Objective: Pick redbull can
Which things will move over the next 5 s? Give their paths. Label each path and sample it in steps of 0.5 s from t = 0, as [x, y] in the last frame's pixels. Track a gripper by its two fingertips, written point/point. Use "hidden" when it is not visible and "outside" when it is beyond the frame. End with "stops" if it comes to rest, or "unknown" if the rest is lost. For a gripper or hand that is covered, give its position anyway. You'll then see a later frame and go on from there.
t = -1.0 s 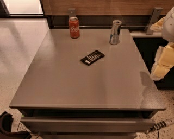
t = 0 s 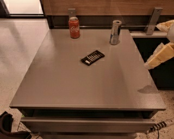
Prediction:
robot gripper: [146, 66]/[157, 26] [139, 58]/[155, 23] [131, 50]/[154, 19] [126, 43]/[152, 17] [123, 40]/[148, 17] [119, 35]/[142, 18] [114, 34]/[134, 21] [110, 35]/[128, 24] [108, 35]/[123, 26] [108, 32]/[118, 27] [109, 31]/[115, 26]

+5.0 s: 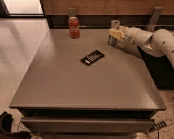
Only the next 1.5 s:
silver Red Bull can: [114, 33] [115, 30] [115, 28] [116, 27]
robot gripper: [109, 31]/[115, 26] [109, 29]/[116, 24] [110, 27]/[116, 22] [110, 26]/[117, 21]

